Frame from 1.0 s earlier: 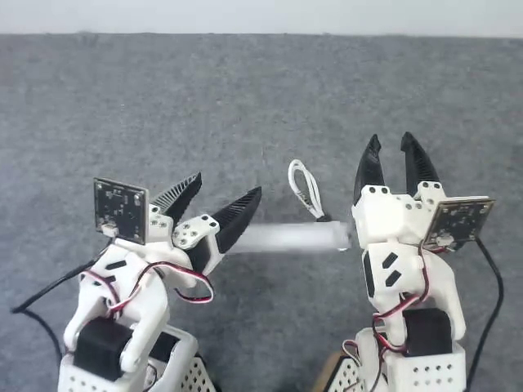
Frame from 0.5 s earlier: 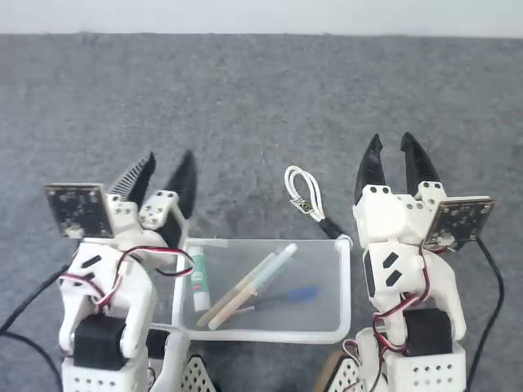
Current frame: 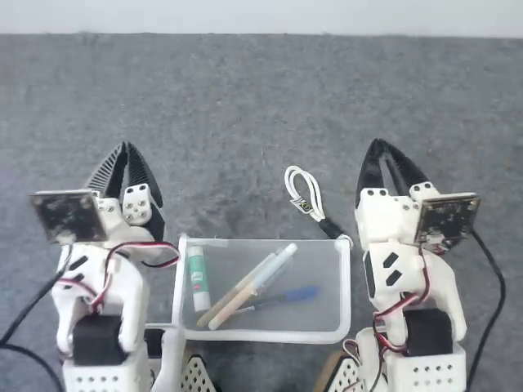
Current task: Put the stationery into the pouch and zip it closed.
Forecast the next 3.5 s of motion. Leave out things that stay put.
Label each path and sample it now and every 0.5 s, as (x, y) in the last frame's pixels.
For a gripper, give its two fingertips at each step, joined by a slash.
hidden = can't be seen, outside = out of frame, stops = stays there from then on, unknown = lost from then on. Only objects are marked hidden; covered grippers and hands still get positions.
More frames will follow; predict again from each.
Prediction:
left gripper: (123, 142)/(129, 142) (124, 173)/(129, 173) (137, 205)/(142, 204) (147, 223)/(152, 223) stops
right gripper: (376, 139)/(381, 139) (386, 176)/(390, 176) (371, 217)/(375, 217) (366, 233)/(370, 232) stops

